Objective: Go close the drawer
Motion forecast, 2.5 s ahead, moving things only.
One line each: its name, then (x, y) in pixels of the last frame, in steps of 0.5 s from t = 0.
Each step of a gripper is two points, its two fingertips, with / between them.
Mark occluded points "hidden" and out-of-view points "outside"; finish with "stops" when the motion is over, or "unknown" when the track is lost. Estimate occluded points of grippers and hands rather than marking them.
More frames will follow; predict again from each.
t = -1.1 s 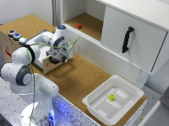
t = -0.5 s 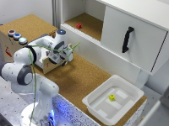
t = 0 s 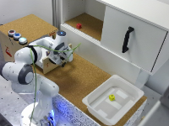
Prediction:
wooden drawer with white interior: (48, 53) (48, 52) (46, 51) (42, 48) (37, 44) (34, 41)
gripper: (66, 60)/(60, 56) (64, 58)/(62, 57) (62, 57)/(60, 56) (57, 55)/(55, 53) (52, 51)/(50, 49) (48, 48)/(46, 47)

